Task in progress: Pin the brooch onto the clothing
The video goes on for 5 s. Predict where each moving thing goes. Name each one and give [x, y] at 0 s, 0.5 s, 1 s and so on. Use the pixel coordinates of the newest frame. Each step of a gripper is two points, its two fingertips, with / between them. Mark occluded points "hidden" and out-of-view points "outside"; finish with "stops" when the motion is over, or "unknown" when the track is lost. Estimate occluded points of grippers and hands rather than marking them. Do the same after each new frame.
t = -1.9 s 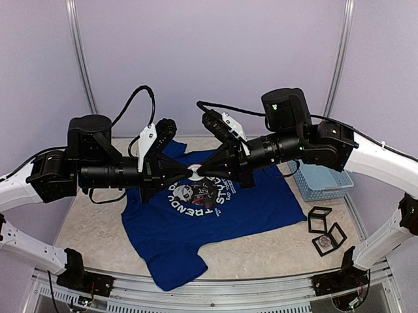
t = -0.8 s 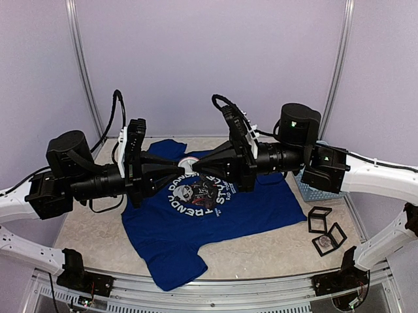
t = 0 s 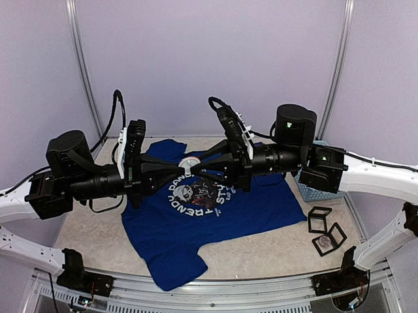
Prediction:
round orange brooch with white back: [189, 164] [189, 166] [189, 168] [188, 171] [188, 171] [191, 171] [216, 176] [213, 186] [206, 189] [200, 191] [190, 200]
robot's left gripper: [183, 169]/[184, 169] [181, 169]/[182, 170] [182, 172]/[182, 172] [182, 174]/[182, 175] [182, 176]/[183, 176] [178, 162]/[184, 177] [166, 193]/[182, 200] [157, 217]/[177, 223] [163, 224]/[183, 235] [172, 229]/[173, 229] [181, 216]/[181, 217]
robot's right gripper: [192, 169]/[192, 163] [189, 167]/[188, 166] [188, 178]/[187, 163] [205, 171]/[205, 157] [194, 168]/[193, 163] [194, 168]/[194, 167] [219, 173]/[219, 173] [214, 188]/[214, 188] [205, 187]/[206, 187] [201, 190]/[201, 190] [191, 201]/[191, 201]

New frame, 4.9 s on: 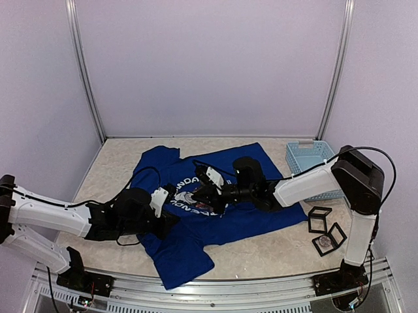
round orange brooch with white back: [191, 198] [188, 207] [188, 210] [187, 207] [188, 212] [188, 213] [186, 217] [185, 219] [184, 220] [185, 220] [185, 217]
robot's left gripper: [179, 219]/[179, 219] [184, 213]/[184, 214] [183, 213]/[183, 213] [184, 214]/[184, 214] [184, 213]/[184, 213] [181, 211]/[185, 215] [168, 215]/[175, 220] [174, 216]/[180, 225] [178, 218]/[181, 225] [182, 224]/[182, 224] [182, 220]/[182, 220]
robot's right gripper: [193, 197]/[193, 197] [191, 209]/[191, 209] [190, 213]/[190, 213] [189, 208]/[189, 208] [188, 216]/[189, 215] [191, 217]/[191, 217] [189, 219]/[189, 219] [188, 220]/[188, 220] [187, 222]/[187, 221] [187, 223]/[187, 223] [196, 224]/[196, 212]

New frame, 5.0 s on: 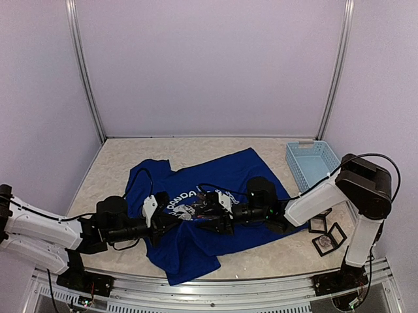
robot's right gripper: [196, 226]/[197, 214] [196, 224]/[196, 224] [193, 218]/[193, 217] [193, 221]/[193, 217] [198, 222]/[196, 202] [194, 221]/[192, 211] [189, 219]/[187, 210] [188, 217]/[187, 212] [188, 215]/[187, 215] [188, 212]/[188, 210] [189, 213]/[189, 208]

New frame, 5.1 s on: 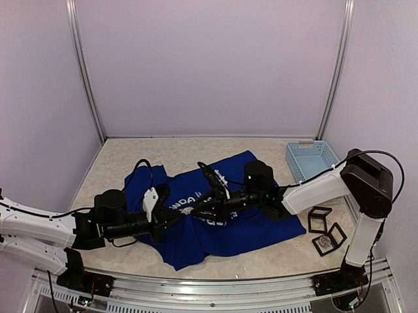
round orange brooch with white back: [187, 211] hidden hidden hidden [196, 236] [186, 214] [179, 198] [179, 198] [178, 198] [172, 202] [167, 198]
blue panda T-shirt: [206, 208] [207, 209] [208, 211] [208, 211] [207, 207] [206, 193] [205, 182] stops
robot's left gripper: [184, 214]/[184, 215] [186, 216]/[187, 216] [189, 236]/[194, 254] [183, 226]/[192, 253] [138, 196]/[149, 195] [149, 156]/[161, 154] [142, 157]/[160, 154] [131, 202]/[149, 200] [144, 205]/[146, 205] [130, 183]/[130, 182] [119, 176]/[130, 172]
robot's right gripper: [192, 212]/[192, 206] [199, 202]/[201, 194] [221, 204]/[227, 196] [241, 186]/[246, 183] [254, 181]/[255, 181] [257, 167]/[257, 167] [258, 165]/[261, 164] [269, 211]/[280, 207] [272, 212]/[276, 211] [284, 213]/[284, 213] [283, 207]/[283, 207]

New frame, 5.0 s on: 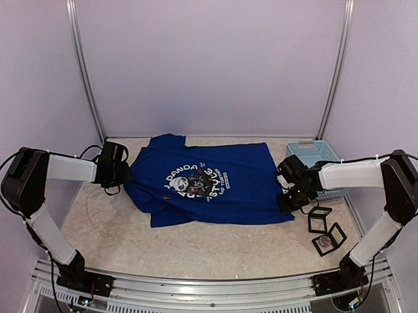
round orange brooch with white back: [167, 198] hidden hidden hidden [168, 220] [169, 222] [169, 222] [169, 221] [169, 218] [166, 218] [163, 220]
blue panda T-shirt: [205, 183] [206, 183] [205, 185] [204, 187] [202, 193] [202, 197] [198, 197] [197, 198] [198, 197] [198, 202] [199, 204]
robot's left gripper: [121, 177]/[126, 175] [156, 184]/[171, 186] [157, 216]/[175, 223] [165, 224]/[165, 224] [149, 258]/[150, 259] [140, 264]/[157, 274] [146, 194]/[159, 193] [137, 202]/[149, 200] [136, 199]/[149, 196] [133, 199]/[147, 196] [127, 201]/[144, 198]
robot's right gripper: [284, 208]/[284, 208] [282, 205]/[282, 205] [281, 205]/[282, 205] [282, 205]/[283, 205] [287, 208]/[288, 207] [286, 209]/[292, 207] [273, 179]/[281, 177] [253, 198]/[256, 196] [252, 205]/[257, 203] [289, 233]/[298, 231] [294, 223]/[304, 221]

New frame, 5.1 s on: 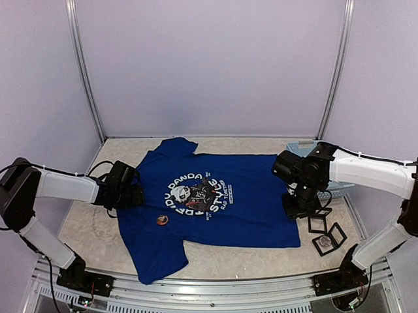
robot's left gripper: [126, 200]/[143, 196] [181, 196]/[189, 200] [198, 233]/[201, 236] [197, 213]/[209, 226] [181, 185]/[201, 196] [181, 180]/[203, 194] [182, 180]/[203, 196] stops
robot's right gripper: [289, 218]/[298, 216] [259, 195]/[263, 194] [268, 182]/[271, 182] [269, 171]/[277, 169] [296, 223]/[312, 222] [309, 228]/[325, 233] [320, 234]/[333, 245] [321, 236]/[330, 247] [320, 234]/[326, 240] [321, 233]/[324, 236] [324, 235]/[324, 235]

